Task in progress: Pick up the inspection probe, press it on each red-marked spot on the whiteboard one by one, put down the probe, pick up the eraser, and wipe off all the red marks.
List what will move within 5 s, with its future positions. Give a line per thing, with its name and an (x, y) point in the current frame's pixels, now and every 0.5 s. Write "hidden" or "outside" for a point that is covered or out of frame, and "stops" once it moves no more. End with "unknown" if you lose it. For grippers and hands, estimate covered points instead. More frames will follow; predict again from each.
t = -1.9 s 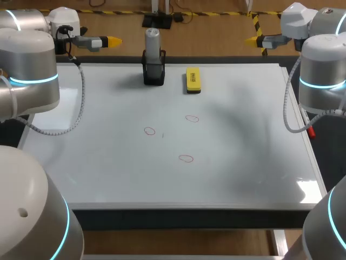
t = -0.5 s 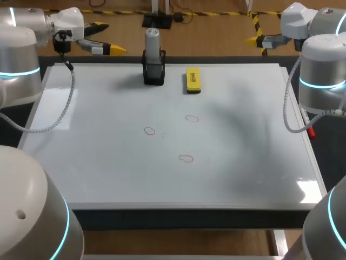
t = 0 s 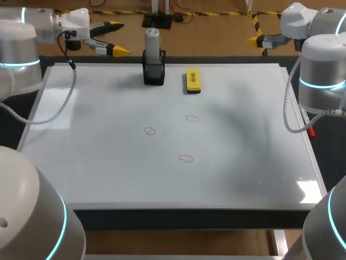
grey inspection probe: (154, 54) (154, 54) (154, 54) (154, 54) (154, 54) (154, 53) (154, 50) (155, 46) (155, 41) (151, 29) (136, 28)
robot's left gripper: (126, 37) (137, 37) (143, 36) (154, 37) (159, 41) (161, 43) (160, 43) (160, 40) (161, 32) (157, 18) (143, 16)

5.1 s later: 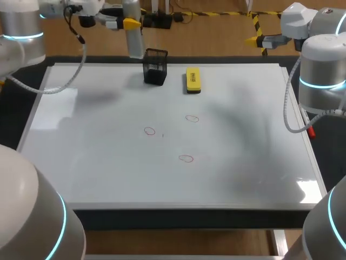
grey inspection probe: (134, 28) (111, 42) (102, 53) (99, 57) (99, 60) stops
robot's left gripper: (139, 17) (117, 31) (107, 43) (103, 48) stops
robot's right gripper: (262, 29) (262, 29) (262, 29) (262, 29) (262, 29) (253, 30) (231, 32) (214, 40) (211, 42) (210, 42) (204, 51)

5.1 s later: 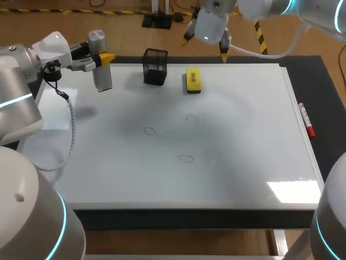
grey inspection probe: (100, 61) (100, 61) (100, 61) (100, 61) (100, 61) (100, 61) (100, 61) (100, 61) (100, 61) (100, 61) (119, 67)
yellow whiteboard eraser: (194, 80) (194, 80) (194, 80) (194, 80) (194, 80) (209, 81) (224, 82) (237, 84) (243, 86) (249, 88) (249, 88)
robot's right gripper: (203, 55) (198, 68) (196, 78) (194, 79) (195, 81) (195, 78) (216, 77) (241, 85) (249, 88) stops

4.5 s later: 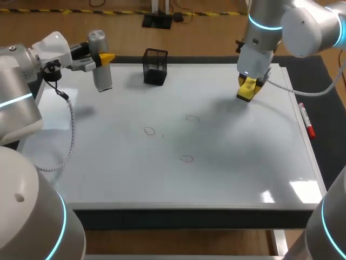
grey inspection probe: (100, 61) (119, 67) (137, 72) (156, 78) (177, 88) (188, 92) (192, 93) (195, 95) (195, 95) (195, 95) (193, 92)
robot's left gripper: (104, 49) (106, 49) (132, 55) (161, 67) (182, 77) (195, 81) (200, 84) stops

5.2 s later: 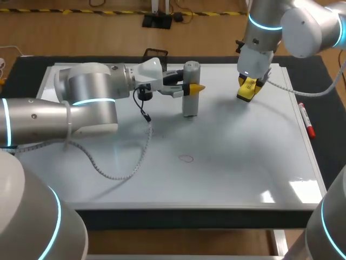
grey inspection probe: (191, 89) (167, 76) (135, 75) (122, 78) (109, 81) (96, 84) stops
yellow whiteboard eraser: (249, 88) (249, 88) (249, 88) (247, 88) (244, 88) (242, 88) (217, 101) (194, 111) (181, 114) (181, 115) (190, 115)
robot's left gripper: (197, 79) (172, 66) (140, 64) (111, 68) (99, 71) stops
robot's right gripper: (250, 88) (250, 88) (250, 88) (250, 88) (250, 88) (243, 88) (219, 100) (192, 113) (179, 115) (181, 116) (190, 117)

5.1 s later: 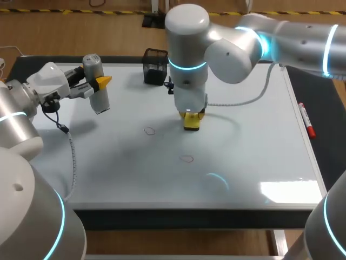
grey inspection probe: (96, 84) (96, 84) (96, 84) (96, 84) (96, 84) (96, 84) (100, 87) (108, 93) (121, 105) (132, 112) (139, 110)
yellow whiteboard eraser: (192, 115) (204, 115) (217, 106) (230, 98) (243, 89) stops
robot's left gripper: (99, 72) (99, 72) (99, 72) (99, 72) (99, 72) (99, 72) (99, 72) (110, 80) (129, 95) (137, 101) (144, 99)
robot's right gripper: (193, 117) (204, 116) (211, 111) (226, 97) (244, 90) stops

